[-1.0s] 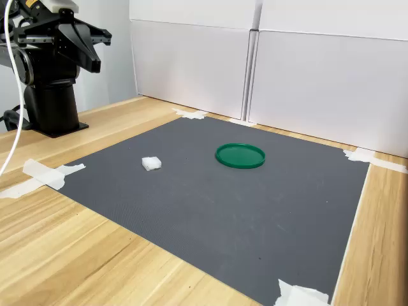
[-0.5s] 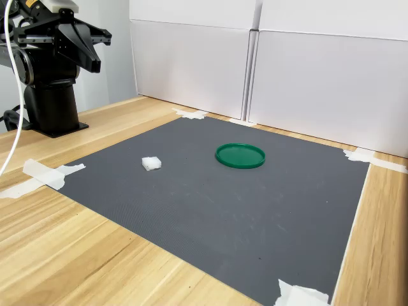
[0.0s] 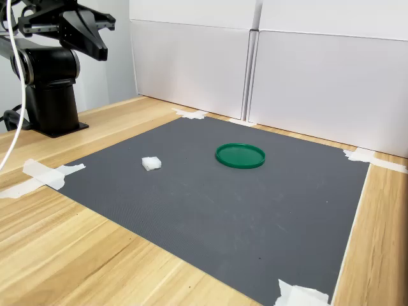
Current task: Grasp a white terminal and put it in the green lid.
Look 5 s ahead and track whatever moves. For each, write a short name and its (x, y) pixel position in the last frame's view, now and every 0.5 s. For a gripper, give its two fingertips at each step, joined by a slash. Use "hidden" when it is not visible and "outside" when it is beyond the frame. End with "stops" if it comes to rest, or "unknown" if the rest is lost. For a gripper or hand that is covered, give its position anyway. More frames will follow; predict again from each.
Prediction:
white terminal: (152, 163) (152, 163) (152, 163) (152, 163) (152, 163) (152, 163) (152, 163) (152, 163) (154, 162) (168, 137) (210, 84)
gripper: (104, 57)/(104, 57) (124, 58)/(124, 58) (144, 99)/(144, 99) (152, 110)/(152, 110) (155, 101)/(153, 110) (149, 110)/(144, 123) (145, 133)/(141, 150) (146, 152)/(142, 172) (146, 162)/(144, 173) (149, 142)/(148, 149) (202, 81)/(207, 84)

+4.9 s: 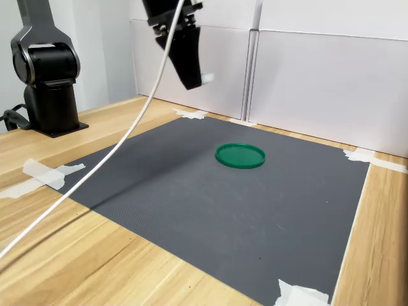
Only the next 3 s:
white terminal: (205, 79) (232, 101) (244, 130) (241, 140) (238, 150) stops
gripper: (192, 86)/(194, 90) (218, 104)/(225, 109) (230, 132)/(238, 138) (226, 140)/(236, 148) (249, 100)/(263, 102) (257, 5)/(257, 5) (171, 1)/(171, 1)

